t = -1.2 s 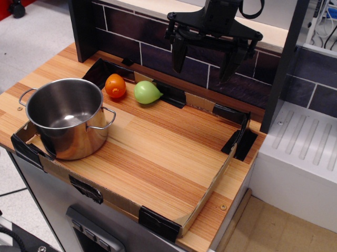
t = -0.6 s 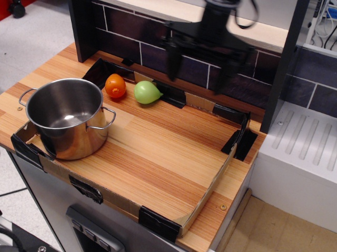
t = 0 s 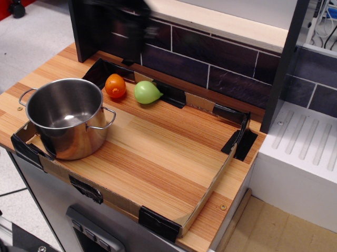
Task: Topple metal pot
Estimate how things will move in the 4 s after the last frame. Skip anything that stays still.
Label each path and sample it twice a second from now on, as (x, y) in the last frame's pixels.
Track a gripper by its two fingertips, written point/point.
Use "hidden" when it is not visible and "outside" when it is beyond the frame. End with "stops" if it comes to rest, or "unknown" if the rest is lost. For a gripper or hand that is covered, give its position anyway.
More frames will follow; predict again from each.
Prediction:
metal pot: (67, 119) (67, 119) (67, 119) (67, 119) (76, 115) (86, 104) (95, 103) (105, 105) (111, 107)
black robot gripper: (98, 49)/(133, 61) (57, 46)/(78, 67) (45, 59)/(64, 81) (54, 74)/(70, 92) (62, 84)/(68, 90) (65, 76)/(68, 80) (82, 85)/(87, 90) (105, 101)/(109, 107) (118, 110)/(123, 117)

